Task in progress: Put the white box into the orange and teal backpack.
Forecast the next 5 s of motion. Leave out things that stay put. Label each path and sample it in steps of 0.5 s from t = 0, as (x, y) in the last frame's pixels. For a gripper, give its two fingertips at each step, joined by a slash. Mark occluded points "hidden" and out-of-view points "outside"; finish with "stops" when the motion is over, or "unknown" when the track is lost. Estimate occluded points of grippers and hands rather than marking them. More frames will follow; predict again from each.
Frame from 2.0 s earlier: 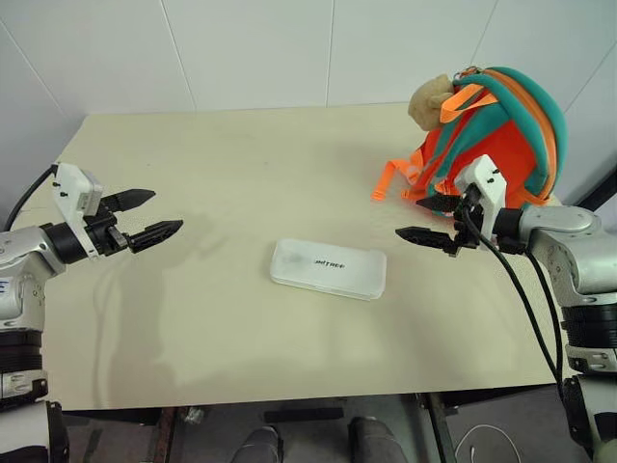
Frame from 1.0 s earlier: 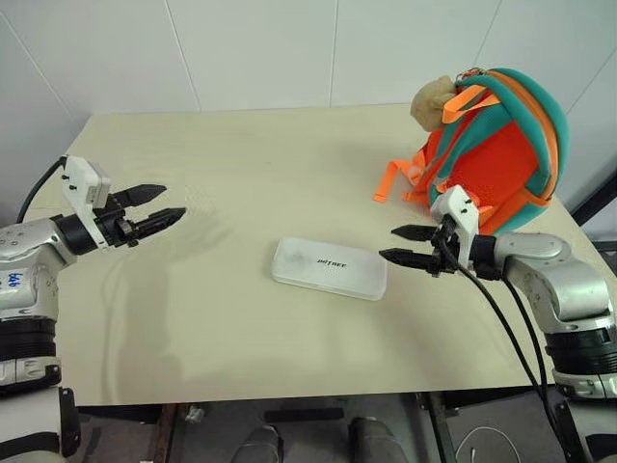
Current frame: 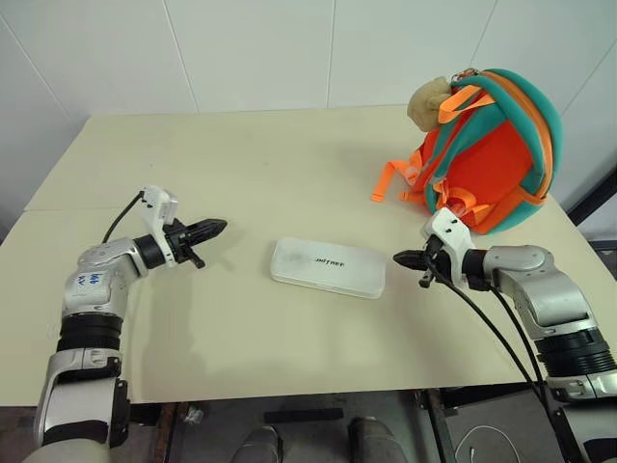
white plastic box: (328, 268) (332, 269) (336, 270) (335, 272) (331, 283) (334, 296) stops
orange and teal backpack: (492, 152) (492, 152) (492, 152) (492, 152) (492, 152) (492, 152) (492, 152) (492, 152) (492, 152) (499, 155) (506, 158)
beige plush zipper charm: (431, 103) (431, 103) (431, 103) (431, 103) (431, 103) (431, 103) (431, 103) (431, 103) (431, 103) (439, 106) (445, 107)
left gripper: (228, 224)/(226, 221) (253, 239)/(251, 236) (278, 254)/(276, 251) (279, 268)/(277, 264) (272, 284)/(270, 281) (273, 308)/(271, 305) (251, 275)/(248, 272) (255, 265)/(241, 258) (261, 271)/(249, 280) (270, 271)/(260, 290) (284, 269)/(276, 288)
right gripper: (392, 258)/(394, 256) (393, 264)/(395, 262) (393, 271)/(395, 268) (392, 275)/(394, 272) (389, 281)/(390, 278) (390, 285)/(392, 282) (398, 282)/(400, 279) (404, 283)/(414, 256) (404, 282)/(418, 249) (397, 281)/(412, 248) (392, 281)/(405, 248)

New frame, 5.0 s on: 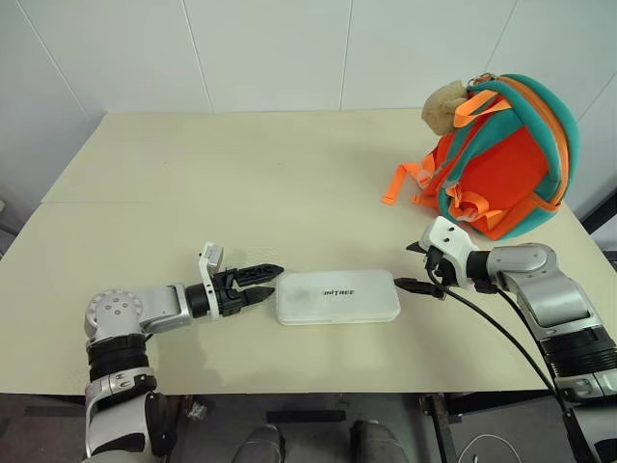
white plastic box: (337, 296) (340, 296) (336, 294) (332, 295) (336, 296) (334, 297) (335, 296) (331, 291) (311, 273) (287, 261) (282, 255)
orange and teal backpack: (506, 158) (506, 158) (497, 155) (490, 153) (502, 157) (510, 160) (513, 161) (509, 159) (490, 150) (494, 148) (488, 143)
beige plush zipper charm: (445, 107) (445, 107) (437, 106) (430, 106) (441, 108) (450, 110) (453, 111) (449, 110) (428, 103) (431, 99) (427, 95)
left gripper: (284, 269)/(276, 288) (299, 271)/(288, 290) (296, 270)/(286, 289) (276, 278)/(265, 298) (283, 282)/(274, 300) (299, 287)/(288, 296) (306, 289)/(295, 295) (302, 282)/(291, 289) (283, 265)/(274, 273) (261, 254)/(252, 261) (255, 249)/(247, 257)
right gripper: (392, 281)/(405, 248) (394, 281)/(408, 247) (391, 280)/(404, 247) (389, 278)/(403, 246) (389, 276)/(401, 242) (387, 276)/(400, 243) (386, 274)/(400, 241) (389, 259)/(408, 228) (414, 205)/(443, 184) (413, 175)/(445, 154) (424, 154)/(445, 134)

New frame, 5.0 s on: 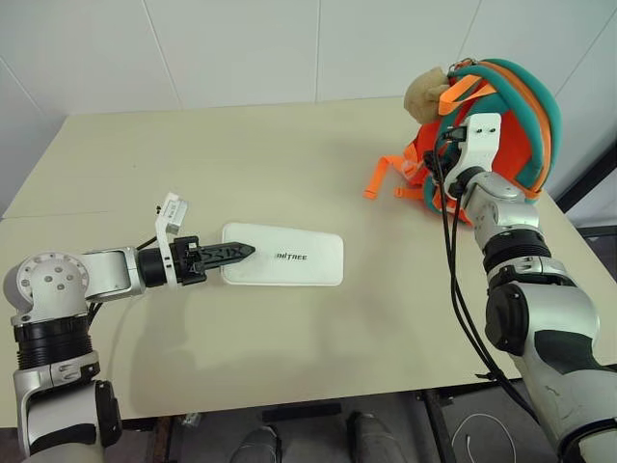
white plastic box: (282, 255) (278, 246) (247, 185) (218, 154) (216, 159) (208, 163) (202, 159) (208, 172) (220, 212) (265, 191) (310, 196)
orange and teal backpack: (488, 143) (484, 144) (452, 151) (404, 168) (369, 199) (362, 214) (363, 212) (364, 211) (365, 209) (354, 205) (355, 205)
beige plush zipper charm: (427, 95) (421, 95) (388, 115) (342, 140) (307, 190) (305, 222) (308, 221) (313, 224) (320, 241) (297, 208) (298, 211)
left gripper: (255, 249)/(247, 257) (253, 240)/(244, 248) (218, 183)/(212, 193) (191, 155)/(186, 165) (189, 159)/(185, 168) (180, 166)/(176, 173) (166, 168)/(161, 171) (166, 183)/(159, 179) (176, 222)/(172, 201) (229, 193)/(224, 174) (281, 201)/(275, 182)
right gripper: (424, 154)/(445, 134) (412, 143)/(421, 136) (392, 152)/(397, 149) (364, 171)/(369, 168) (358, 225)/(362, 221) (362, 275)/(366, 271) (359, 270)/(363, 266) (361, 263)/(364, 260) (362, 261)/(366, 258) (355, 259)/(359, 257) (350, 260)/(354, 258)

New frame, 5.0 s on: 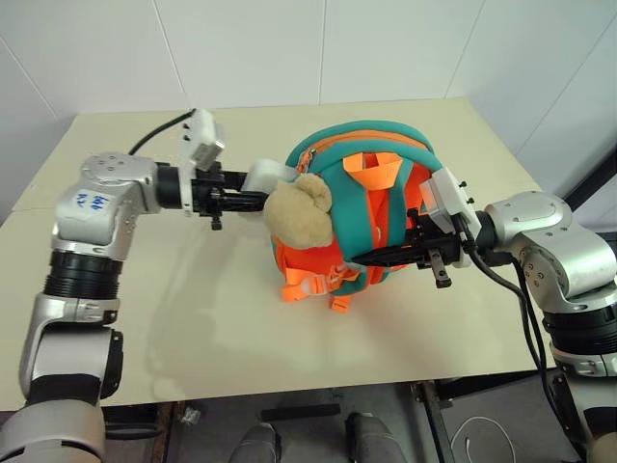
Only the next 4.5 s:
orange and teal backpack: (355, 205) (353, 206) (353, 207) (353, 208) (353, 208) (348, 208) (342, 207) (341, 209) stops
beige plush zipper charm: (298, 211) (295, 218) (297, 217) (297, 219) (302, 215) (264, 201) (226, 186) (227, 214) (235, 231) (238, 249)
left gripper: (281, 201)/(275, 182) (319, 217)/(313, 195) (262, 218)/(255, 174) (280, 224)/(268, 162) (318, 223)/(306, 184) (275, 198)/(262, 172) (231, 173)/(219, 160) (224, 201)/(208, 182) (219, 216)/(200, 187) (211, 222)/(189, 184)
right gripper: (350, 260)/(354, 258) (349, 259)/(353, 257) (349, 259)/(353, 257) (349, 260)/(353, 258) (348, 258)/(352, 255) (347, 261)/(351, 259) (346, 265)/(350, 262) (364, 265)/(368, 248) (387, 263)/(391, 230) (424, 255)/(432, 210)

